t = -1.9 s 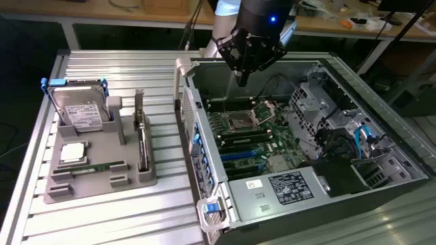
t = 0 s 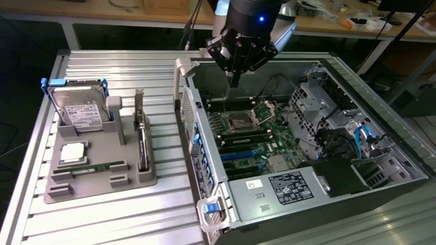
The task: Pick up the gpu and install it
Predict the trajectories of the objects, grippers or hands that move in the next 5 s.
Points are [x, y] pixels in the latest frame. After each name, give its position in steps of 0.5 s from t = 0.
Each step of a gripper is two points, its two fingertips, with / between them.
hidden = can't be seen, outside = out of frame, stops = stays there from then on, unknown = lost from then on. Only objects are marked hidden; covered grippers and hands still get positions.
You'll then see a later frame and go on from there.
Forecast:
gripper: [217, 82]/[217, 82] [207, 83]/[206, 83] [199, 84]/[199, 84] [188, 85]/[187, 85] [177, 85]/[177, 85] [167, 86]/[166, 86] [153, 87]/[153, 87] [139, 87]/[139, 87] [125, 88]/[125, 88] [113, 89]/[112, 89] [110, 89]/[110, 89]

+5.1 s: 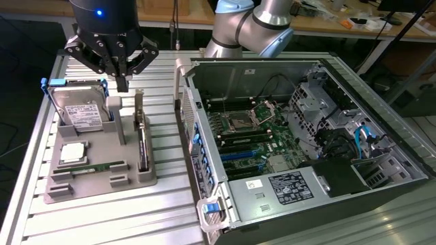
gripper: [110, 89]/[110, 89] [110, 89]/[110, 89] [110, 89]/[110, 89] [116, 89]/[104, 89] [122, 88]/[97, 88] [130, 85]/[88, 86] [130, 85]/[88, 86] [130, 84]/[88, 87] [130, 84]/[88, 87] [131, 88]/[89, 91] [131, 92]/[91, 95]

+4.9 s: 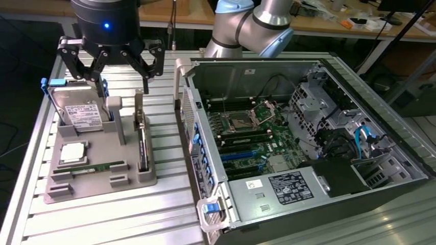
gripper: [131, 91]/[90, 94] [132, 95]/[91, 98] [132, 98]/[93, 102] [133, 102]/[94, 106] [133, 105]/[95, 109] [133, 109]/[96, 113] [134, 111]/[97, 115] [137, 112]/[100, 116] [140, 114]/[104, 118] [141, 118]/[105, 123] [142, 124]/[106, 128]

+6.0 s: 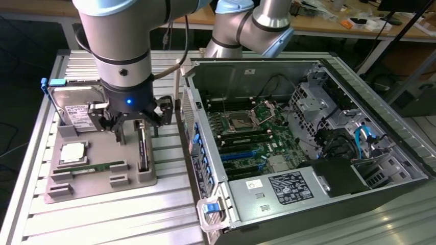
gripper: [144, 135]/[109, 140] [144, 138]/[110, 143] [144, 140]/[111, 145] [144, 140]/[111, 145] [145, 141]/[111, 146] [145, 142]/[111, 147] [145, 142]/[112, 147] [147, 142]/[114, 147] [147, 142]/[114, 147] [147, 142]/[115, 147] [144, 144]/[118, 148]

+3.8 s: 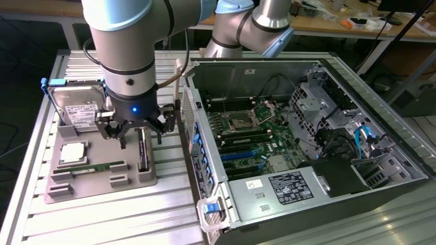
gripper: [147, 142]/[114, 147] [147, 142]/[114, 147] [146, 143]/[116, 147] [143, 144]/[120, 148] [141, 145]/[122, 148] [140, 145]/[123, 148] [139, 145]/[124, 148] [140, 145]/[125, 148] stops

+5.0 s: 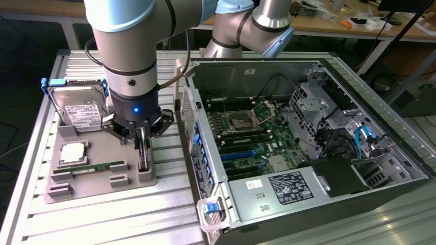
graphics card: [142, 136] [142, 136] [142, 136] [142, 135] [142, 133] [141, 130] [141, 126] [141, 122] [140, 118] [139, 107] [138, 97]
gripper: [137, 146]/[128, 147] [137, 146]/[128, 147] [137, 146]/[128, 147] [136, 144]/[128, 145] [136, 143]/[128, 144] [136, 140]/[127, 141] [135, 134]/[126, 135] [134, 130]/[125, 131] [133, 123]/[124, 124] [132, 114]/[122, 115] [131, 105]/[121, 106]

